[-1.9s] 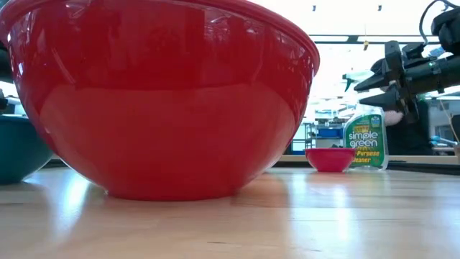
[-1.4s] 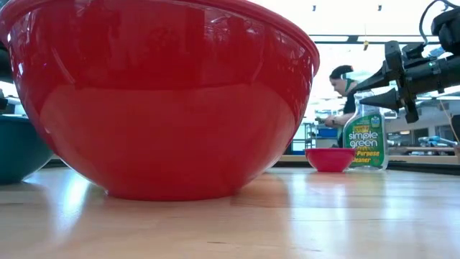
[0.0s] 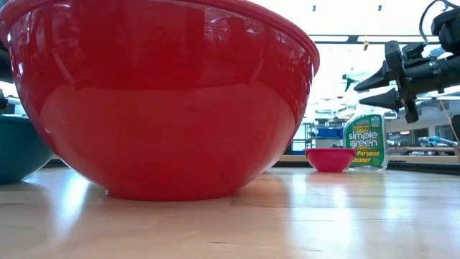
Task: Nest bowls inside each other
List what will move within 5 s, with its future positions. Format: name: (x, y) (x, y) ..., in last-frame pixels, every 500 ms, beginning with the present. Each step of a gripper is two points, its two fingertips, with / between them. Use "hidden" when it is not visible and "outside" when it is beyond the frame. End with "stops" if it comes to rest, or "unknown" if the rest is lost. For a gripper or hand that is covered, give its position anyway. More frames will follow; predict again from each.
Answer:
left gripper: (90, 94)/(86, 105) (90, 94)/(86, 105) (90, 79)/(86, 95) (90, 72)/(86, 94) (90, 68)/(86, 94) (101, 61)/(97, 86) (116, 64)/(110, 86) (123, 65)/(115, 86) stops
right gripper: (354, 89)/(359, 101) (354, 89)/(359, 101) (354, 89)/(359, 101) (355, 73)/(357, 89) (367, 57)/(365, 73) (340, 55)/(341, 72) (298, 61)/(304, 76) (280, 77)/(290, 90) (283, 103)/(298, 115) (277, 125)/(293, 134) (278, 138)/(289, 143)

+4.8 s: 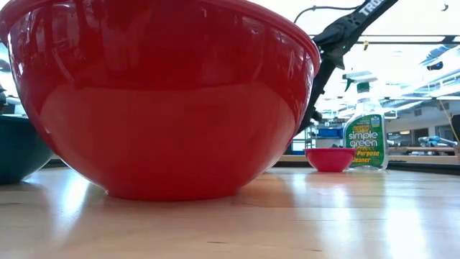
orange bowl: hidden (254, 145) (250, 98) (246, 51) (227, 8) (201, 42) hidden hidden hidden hidden hidden
left gripper: (126, 65)/(115, 86) (126, 65)/(115, 86) (126, 65)/(115, 86) (126, 65)/(115, 86) (126, 65)/(115, 86) (126, 65)/(115, 86) (126, 65)/(115, 86) (128, 68)/(115, 88) (132, 78)/(117, 96) (144, 110)/(126, 123) (146, 134)/(132, 142)
right gripper: (273, 138)/(288, 145) (285, 137)/(289, 140) (286, 93)/(290, 96) (287, 49)/(291, 53) (276, 9)/(281, 12) (257, 39)/(263, 42) (249, 67)/(255, 71) (241, 68)/(253, 74) (236, 65)/(254, 74) (247, 71)/(265, 83) (244, 73)/(262, 85)

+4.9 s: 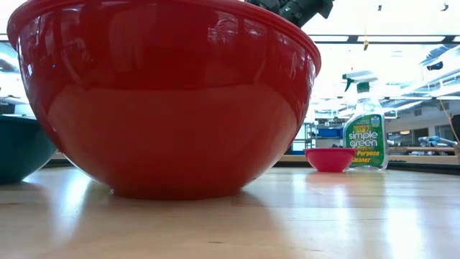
left gripper: (147, 133)/(129, 142) (144, 130)/(138, 134) (141, 91)/(135, 94) (128, 39)/(122, 42) (119, 52)/(112, 56) (117, 59)/(102, 65) (120, 55)/(97, 63) (124, 54)/(98, 61) (124, 71)/(98, 78) (119, 86)/(92, 93) (115, 101)/(86, 108)
right gripper: (244, 73)/(262, 85) (244, 73)/(262, 85) (251, 77)/(269, 88) (276, 94)/(296, 103) (274, 99)/(293, 108) (272, 100)/(292, 110) (271, 99)/(290, 109) (267, 97)/(286, 107) (255, 93)/(275, 103) (237, 88)/(258, 98) (219, 83)/(241, 94)

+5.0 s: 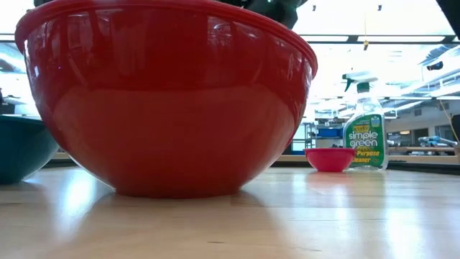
large red bowl: (166, 97) (169, 98) (173, 98) (176, 99) (176, 99) (182, 99) (191, 99) stops
teal bowl: (6, 148) (6, 148) (6, 148) (6, 148) (7, 148) (9, 125) (16, 91) hidden hidden hidden hidden
left gripper: (115, 101)/(86, 108) (92, 112)/(81, 116) (69, 122)/(77, 125) (47, 133)/(72, 133) (45, 138)/(57, 140) (46, 115)/(51, 117) (69, 77)/(75, 78) (112, 67)/(118, 69) (155, 58)/(162, 59) (147, 61)/(172, 61) (137, 72)/(162, 66)
right gripper: (219, 83)/(241, 94) (214, 85)/(237, 95) (210, 88)/(233, 96) (205, 90)/(229, 97) (216, 95)/(240, 102) (234, 97)/(258, 102) (255, 97)/(278, 100) (262, 97)/(286, 100) (270, 97)/(293, 99) (277, 97)/(300, 99) (305, 104)/(325, 109)

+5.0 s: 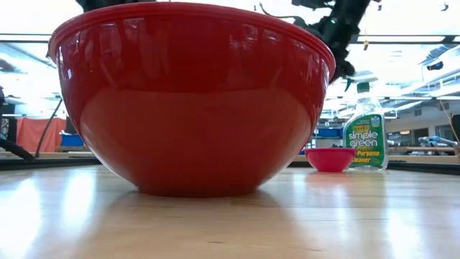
small pink bowl: (330, 160) (330, 160) (330, 160) (328, 159) (323, 154) hidden hidden hidden hidden hidden hidden
left gripper: (137, 72)/(162, 66) (137, 83)/(160, 72) (137, 83)/(160, 72) (137, 83)/(160, 72) (136, 83)/(159, 72) (134, 84)/(157, 73) stops
right gripper: (305, 104)/(325, 109) (355, 132)/(370, 135) (348, 150)/(366, 155) (343, 155)/(355, 160) (331, 145)/(336, 147) (280, 108)/(285, 111) (229, 72)/(234, 75) (214, 70)/(219, 73) (207, 77)/(212, 81) (201, 82)/(208, 86) (199, 76)/(211, 83)

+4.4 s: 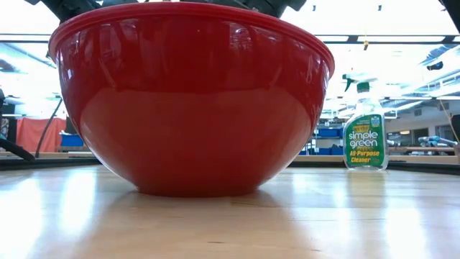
left gripper: (132, 85)/(155, 74) (132, 85)/(155, 74) (132, 85)/(155, 74) (132, 85)/(155, 74) (130, 85)/(152, 72) (132, 83)/(150, 67) (134, 92)/(146, 74) (129, 104)/(137, 86) (128, 81)/(129, 56) (128, 102)/(132, 85) (124, 106)/(126, 95)
right gripper: (201, 83)/(207, 86) (199, 77)/(211, 83) (198, 72)/(214, 81) (216, 57)/(230, 67) (262, 46)/(272, 61) (320, 37)/(324, 53) (340, 59)/(344, 72) (343, 76)/(348, 89) (346, 42)/(344, 59) (342, 68)/(344, 83) (345, 85)/(348, 94)

